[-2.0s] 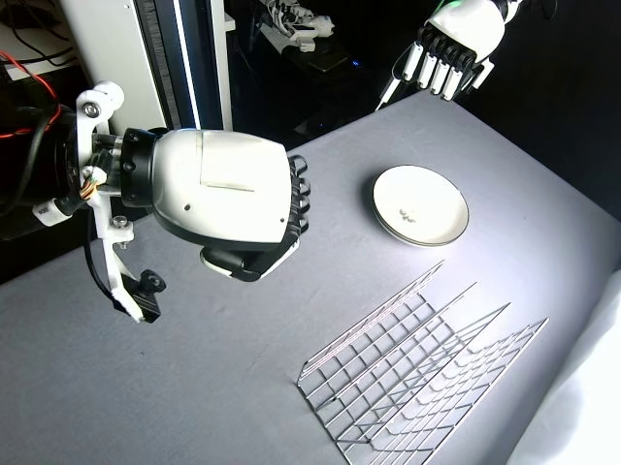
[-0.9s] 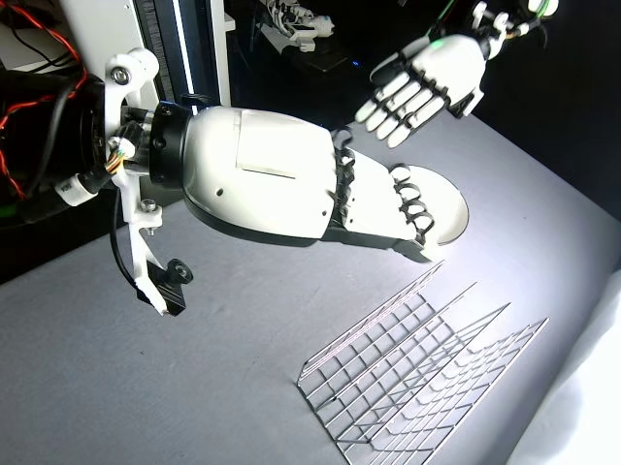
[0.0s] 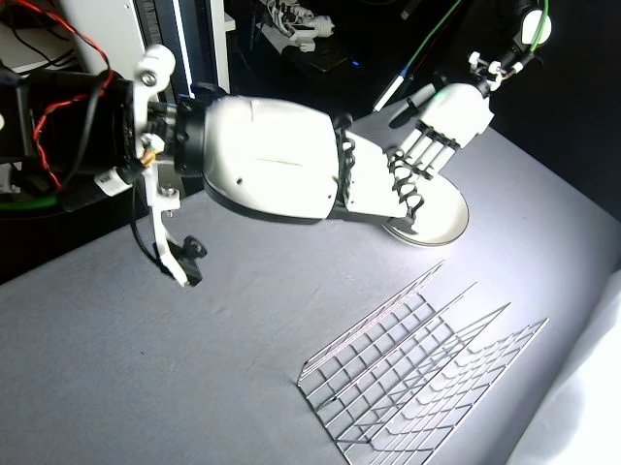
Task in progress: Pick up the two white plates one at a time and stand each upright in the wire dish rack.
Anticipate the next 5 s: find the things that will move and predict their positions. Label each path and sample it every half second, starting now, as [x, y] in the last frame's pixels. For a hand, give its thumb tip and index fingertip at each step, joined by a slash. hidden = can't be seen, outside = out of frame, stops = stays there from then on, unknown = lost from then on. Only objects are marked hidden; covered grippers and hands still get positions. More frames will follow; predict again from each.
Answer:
left robot hand: [315, 155]/[408, 171] [296, 140]/[379, 147] [294, 145]/[379, 147] [289, 155]/[375, 152] [295, 155]/[379, 148] [296, 160]/[380, 146] [288, 227]/[374, 168] [311, 239]/[388, 186] [337, 240]/[402, 193] [363, 241]/[417, 200] [388, 241]/[431, 206]
right robot hand: [392, 125]/[391, 171] [410, 135]/[411, 186] [414, 135]/[414, 185] [416, 137]/[416, 187] [411, 140]/[411, 189] [392, 146]/[390, 195] [384, 149]/[383, 199] stops

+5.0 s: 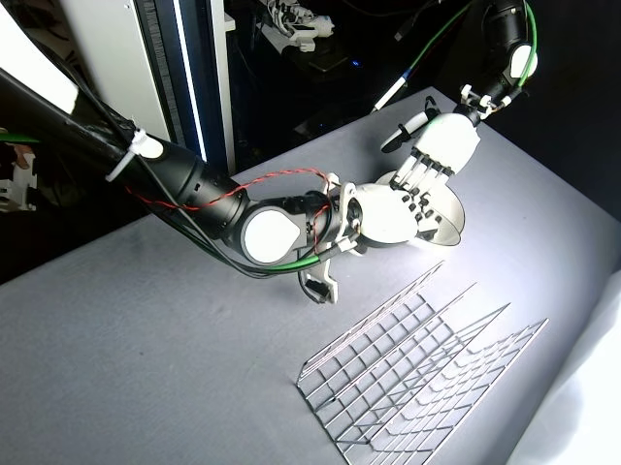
white plate with dark rim: [410, 209] [411, 209] [411, 207] [410, 203] [410, 199] [418, 197] [431, 195] [444, 194] [463, 226] [455, 276] [432, 327]
left robot hand: [388, 241]/[431, 206] [395, 231]/[424, 200] [400, 221]/[421, 192] [401, 213]/[424, 184] [401, 204]/[427, 176] [410, 195]/[438, 168] [423, 186]/[454, 161] [437, 176]/[471, 153] [456, 210]/[495, 189] [450, 264]/[499, 238] [427, 312]/[480, 294]
right robot hand: [383, 150]/[384, 198] [382, 149]/[385, 197] [389, 142]/[395, 191] [409, 126]/[421, 177] [428, 110]/[447, 163] [439, 103]/[461, 157] [446, 102]/[467, 155] [452, 101]/[473, 153] [431, 128]/[449, 179] [418, 145]/[435, 194] [418, 147]/[435, 200]

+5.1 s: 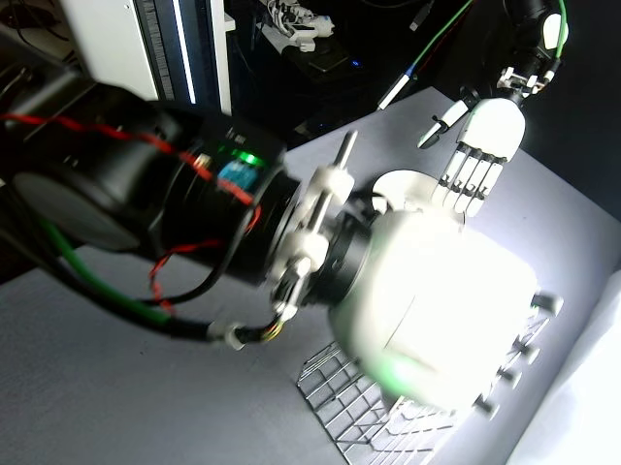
white plate with dark rim: [428, 336] [417, 363] [409, 365] [401, 361] stops
white plate with dark rim: [418, 208] [418, 208] [418, 208] [418, 208] [418, 208] hidden [423, 213] [424, 214] [424, 214] [429, 213] [435, 209]
wire dish rack: [417, 373] [415, 371] [408, 364] [400, 357] [397, 353] stops
left robot hand: [422, 320]/[475, 305] [401, 352]/[449, 334] [387, 356]/[437, 343] [380, 351]/[443, 349] [385, 324]/[492, 322] [403, 248]/[533, 213] [364, 204]/[499, 142] [351, 203]/[455, 134] [350, 208]/[439, 144] [335, 209]/[425, 153] [334, 214]/[422, 165]
right robot hand: [419, 146]/[436, 201] [416, 144]/[430, 197] [416, 145]/[429, 198] [418, 146]/[431, 199] [417, 146]/[430, 199] [413, 146]/[427, 198] [406, 146]/[419, 196] [414, 146]/[424, 199] [425, 146]/[436, 203] [424, 151]/[439, 205] [421, 155]/[440, 205]

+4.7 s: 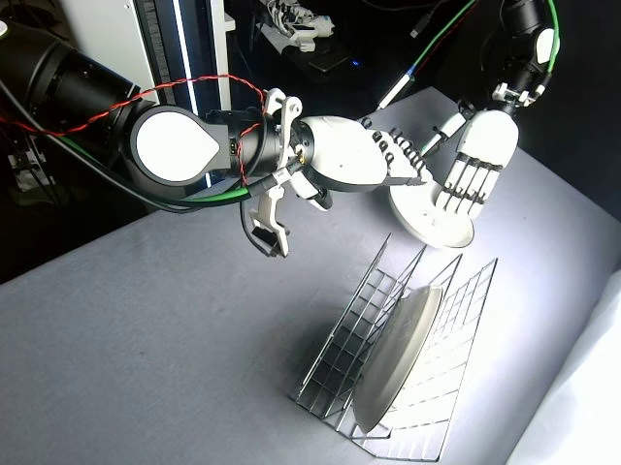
white plate with dark rim: [432, 212] [438, 206] [438, 206] [438, 206] [439, 206] [437, 208] [431, 207] [420, 205] [419, 200] [426, 188] [441, 169]
left robot hand: [328, 207]/[417, 155] [339, 219]/[426, 172] [366, 215]/[444, 175] [387, 227]/[457, 189] [400, 229]/[465, 192] [414, 222]/[453, 192] [416, 215]/[441, 189] [407, 208]/[432, 184] [408, 199]/[436, 178] [414, 177]/[443, 157] [428, 156]/[459, 138]
right robot hand: [422, 154]/[440, 205] [421, 155]/[440, 205] [421, 154]/[440, 205] [421, 155]/[440, 205] [421, 155]/[440, 205] [421, 155]/[441, 205] [434, 150]/[458, 203] [456, 140]/[486, 197] [463, 134]/[494, 191] [467, 142]/[501, 197] [468, 145]/[498, 199]

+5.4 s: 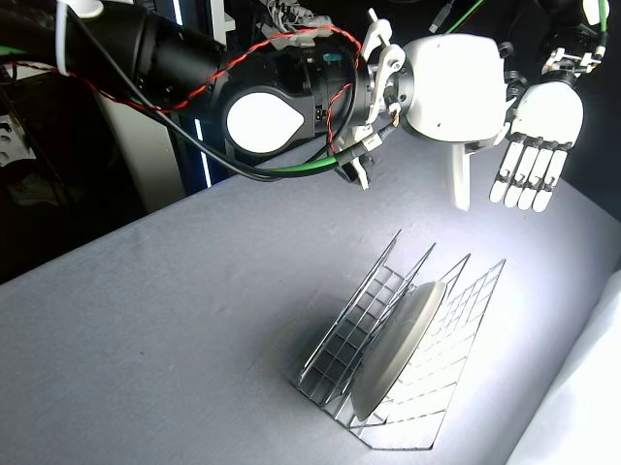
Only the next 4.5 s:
white plate with dark rim: [399, 351] [399, 351] [399, 351] [399, 351] [402, 355] [409, 367] [416, 378] stops
white plate with dark rim: [458, 155] [462, 163] [445, 178] [424, 194] [410, 214] [408, 241] [406, 268] [408, 277] stops
wire dish rack: [399, 346] [399, 346] [399, 346] [399, 346] [401, 348] [408, 355] [415, 361] stops
left robot hand: [444, 140]/[475, 126] [444, 145]/[480, 134] [427, 159]/[464, 150] [406, 176]/[443, 168] [393, 198]/[431, 190] [392, 228]/[432, 217] [392, 258]/[434, 245] [393, 259]/[462, 242] [390, 200]/[480, 164] [361, 157]/[442, 140]
right robot hand: [468, 146]/[495, 201] [464, 147]/[489, 202] [462, 147]/[487, 202] [460, 147]/[486, 202] [459, 147]/[484, 203] [458, 147]/[483, 203] [456, 148]/[481, 203] [453, 147]/[477, 202] [445, 138]/[462, 195] [443, 134]/[453, 190]

